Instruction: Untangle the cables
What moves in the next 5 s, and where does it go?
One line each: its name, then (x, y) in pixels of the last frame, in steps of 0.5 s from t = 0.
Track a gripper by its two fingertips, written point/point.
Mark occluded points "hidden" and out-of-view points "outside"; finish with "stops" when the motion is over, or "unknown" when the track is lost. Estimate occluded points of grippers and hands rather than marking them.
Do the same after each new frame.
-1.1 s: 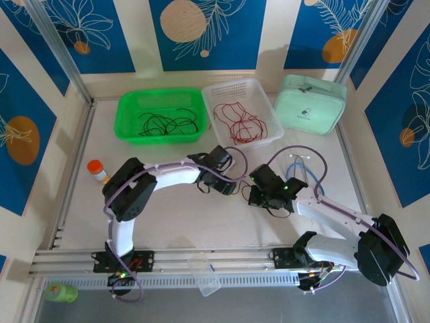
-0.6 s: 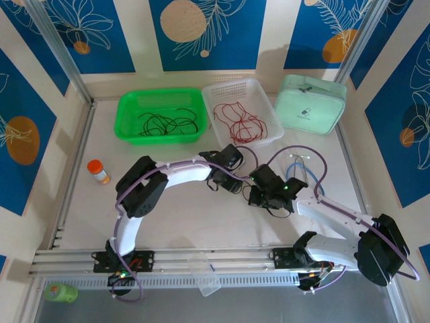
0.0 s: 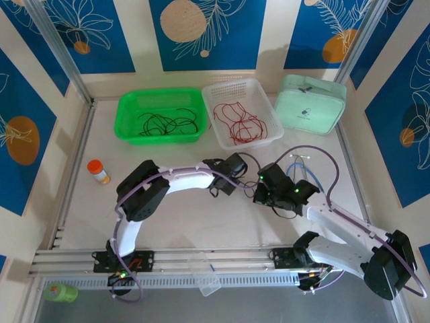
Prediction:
black cable: (248, 186) (232, 182) (218, 169) (177, 128) (175, 104) (182, 105) (180, 115) (179, 120) (179, 123) stops
robot's left gripper: (226, 182)/(226, 182) (187, 160)/(187, 160) (166, 139)/(166, 139) (159, 95)/(159, 95) (142, 48)/(143, 48) (144, 37)/(144, 37) (148, 83)/(148, 83) (146, 108)/(165, 112) (110, 103)/(138, 100) (114, 169)/(138, 166) (124, 156)/(147, 155)
robot's right gripper: (261, 195)/(261, 195) (272, 202)/(272, 202) (270, 198)/(270, 198) (245, 192)/(258, 194) (243, 191)/(257, 193) (243, 193)/(257, 195) (249, 198)/(263, 201) (251, 199)/(265, 202) (254, 191)/(269, 195) (258, 164)/(276, 160) (270, 158)/(287, 155)

